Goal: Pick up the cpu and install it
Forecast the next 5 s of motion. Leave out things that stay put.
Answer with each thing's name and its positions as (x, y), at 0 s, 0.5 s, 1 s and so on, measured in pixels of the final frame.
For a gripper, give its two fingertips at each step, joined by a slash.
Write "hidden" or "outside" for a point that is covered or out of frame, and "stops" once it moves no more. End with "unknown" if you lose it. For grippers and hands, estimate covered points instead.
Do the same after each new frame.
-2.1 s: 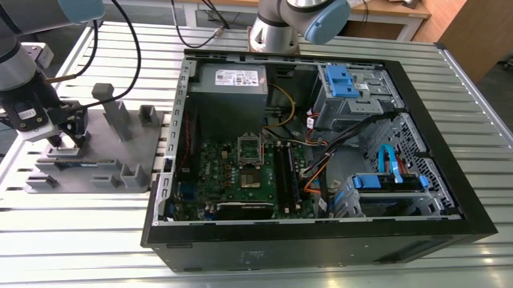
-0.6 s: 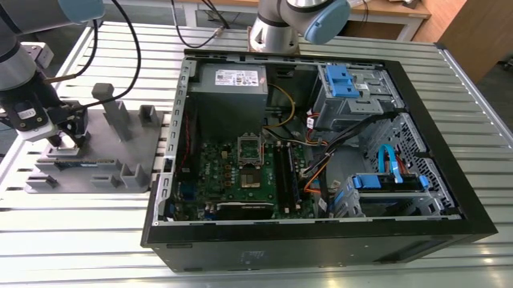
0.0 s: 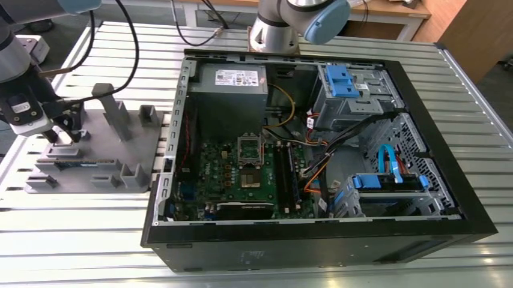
silver square CPU: (63, 139) (63, 139) (63, 138) (63, 138) (61, 136) (59, 133) (55, 129) (51, 125) (49, 122) stops
gripper: (81, 144)/(61, 145) (80, 143)/(60, 144) (80, 143)/(60, 144) (80, 143)/(60, 144) (79, 142)/(59, 143) (77, 140)/(57, 140) (74, 135)/(53, 136) (71, 131)/(49, 132) (67, 126)/(45, 127) (64, 122)/(41, 123) (63, 122)/(41, 123)

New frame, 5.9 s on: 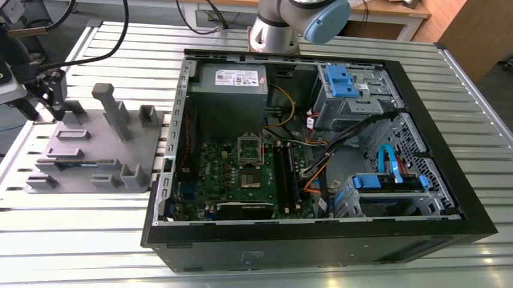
silver square CPU: (45, 117) (42, 114) (38, 109) (33, 103) (29, 98) (28, 97) (27, 96) (26, 95) stops
gripper: (63, 122)/(41, 123) (62, 120)/(40, 121) (57, 115)/(34, 115) (54, 110)/(30, 111) (50, 105)/(26, 106) (48, 103)/(24, 104) (48, 103)/(23, 103) stops

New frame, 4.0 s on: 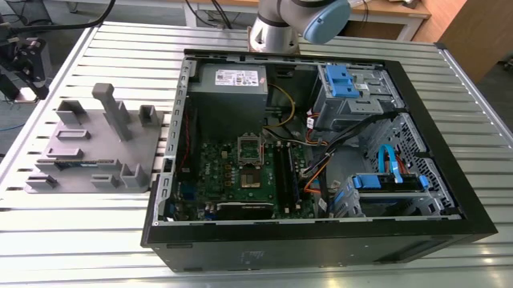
silver square CPU: (26, 94) (26, 94) (24, 93) (23, 91) (22, 90) (21, 89) (19, 87) stops
gripper: (47, 102)/(22, 102) (47, 101)/(22, 102) (46, 100)/(21, 101) (44, 98)/(19, 98) (43, 97)/(18, 98) (43, 97)/(18, 98) (41, 95)/(16, 95) stops

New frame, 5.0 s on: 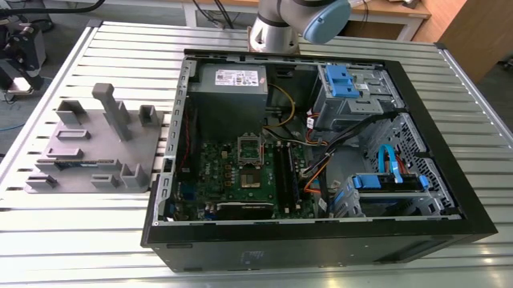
gripper: (41, 92)/(16, 93) (40, 90)/(14, 91) (38, 87)/(12, 88) (35, 84)/(9, 85) (35, 84)/(9, 85) (37, 84)/(10, 85) (38, 84)/(11, 85) (39, 84)/(12, 85) stops

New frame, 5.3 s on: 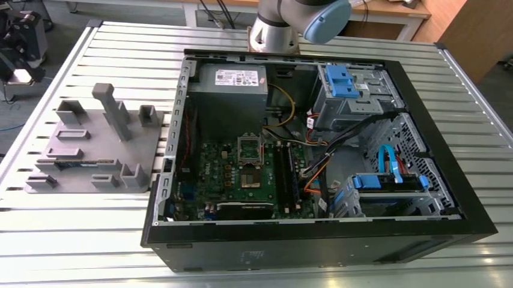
silver square CPU: (21, 77) (18, 73) (17, 71) (18, 70) (18, 69) (19, 68) (26, 68) (35, 68) (44, 69) (54, 70) (64, 70)
gripper: (42, 84)/(16, 84) (41, 82)/(14, 82) (37, 77)/(10, 77) (36, 76)/(9, 76) (37, 75)/(9, 76) (41, 76)/(13, 76) (47, 76)/(20, 76) (55, 76)/(28, 76) (64, 76)/(37, 76) (73, 76)/(47, 77) (83, 77)/(57, 77)

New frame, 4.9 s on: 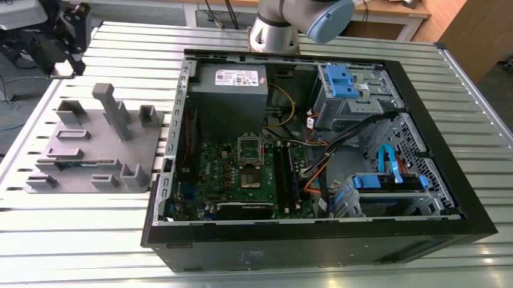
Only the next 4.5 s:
silver square CPU: (63, 70) (72, 71) (81, 71) (92, 72) (101, 72) (111, 73) (118, 73) (125, 74) (131, 74) (136, 75)
gripper: (81, 76)/(55, 77) (91, 77)/(65, 77) (100, 77)/(74, 77) (110, 77)/(84, 78) (119, 78)/(93, 78) (128, 78)/(102, 78) (135, 78)/(109, 78) (141, 78)/(116, 79) (147, 79)/(121, 79) (152, 79)/(127, 79)

